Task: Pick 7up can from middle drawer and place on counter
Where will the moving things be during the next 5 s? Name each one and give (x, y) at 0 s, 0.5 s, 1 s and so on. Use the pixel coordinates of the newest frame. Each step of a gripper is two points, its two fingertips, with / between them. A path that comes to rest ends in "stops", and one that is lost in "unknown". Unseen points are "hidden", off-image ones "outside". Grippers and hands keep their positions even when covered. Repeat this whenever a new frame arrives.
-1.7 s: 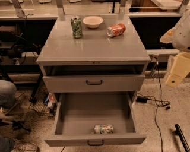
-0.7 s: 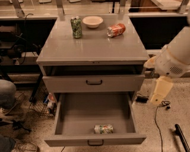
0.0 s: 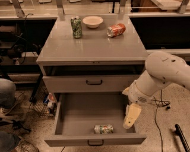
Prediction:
robot gripper: (123, 93)/(126, 128) (119, 93)/(122, 127) (111, 95)/(114, 126) (104, 98)/(108, 126) (102, 102)/(106, 127) (102, 102)/(105, 127) (102, 103)/(105, 128) (101, 105)/(105, 130) (100, 106)/(104, 131) (99, 108)/(104, 133) (98, 109)/(104, 134)

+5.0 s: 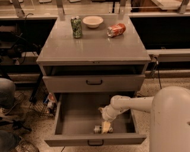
7up can: (103, 129) (102, 127) (102, 125) (101, 124) (102, 122) (104, 118) (107, 115) (115, 106) (121, 97) (126, 90) (132, 76)
robot gripper: (98, 109)/(104, 134) (97, 113)/(102, 132) (96, 116)/(99, 130) (95, 117)/(99, 129) (96, 115)/(99, 127) (97, 112)/(101, 124) (101, 109)/(104, 122) (108, 99)/(111, 113) (115, 89)/(117, 104) (120, 82)/(122, 98) (126, 68)/(128, 85)

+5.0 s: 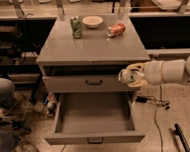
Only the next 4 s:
7up can: (132, 76) (132, 61) (126, 50) (119, 45) (116, 45) (112, 46) (111, 46) stops
robot gripper: (126, 68)/(128, 85) (126, 53)/(129, 70) (120, 42)/(123, 58) (113, 36)/(116, 51) (109, 37)/(113, 51) (105, 38)/(109, 51) (104, 36)/(109, 53) (107, 31)/(113, 54) (115, 24)/(123, 56)

